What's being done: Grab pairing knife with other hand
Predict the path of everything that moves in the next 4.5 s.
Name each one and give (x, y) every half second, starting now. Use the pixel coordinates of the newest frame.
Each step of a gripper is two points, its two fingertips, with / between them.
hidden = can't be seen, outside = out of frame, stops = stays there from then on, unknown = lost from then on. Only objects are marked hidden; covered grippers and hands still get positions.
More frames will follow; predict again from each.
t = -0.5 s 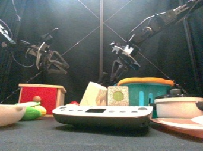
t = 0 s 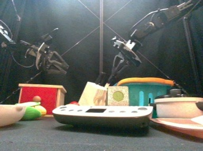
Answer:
paring knife with black handle: (107, 85) (109, 77) (112, 68) (114, 61) (108, 57) (94, 54) (88, 49) (85, 48) stops
left gripper: (69, 67)/(66, 73) (68, 67)/(66, 73) (68, 67)/(66, 74) (68, 67)/(65, 74) (69, 59)/(69, 65) (72, 44)/(73, 51) (76, 46)/(77, 54) (80, 49)/(81, 55) (80, 51)/(80, 54) (79, 51)/(79, 53)
right gripper: (110, 78)/(112, 79) (114, 68)/(117, 70) (119, 59)/(121, 61) (122, 52)/(125, 54) (117, 48)/(119, 51) (106, 45)/(107, 48) (100, 41)/(101, 45) (97, 41)/(98, 44) (97, 42)/(98, 45) (97, 43)/(98, 46)

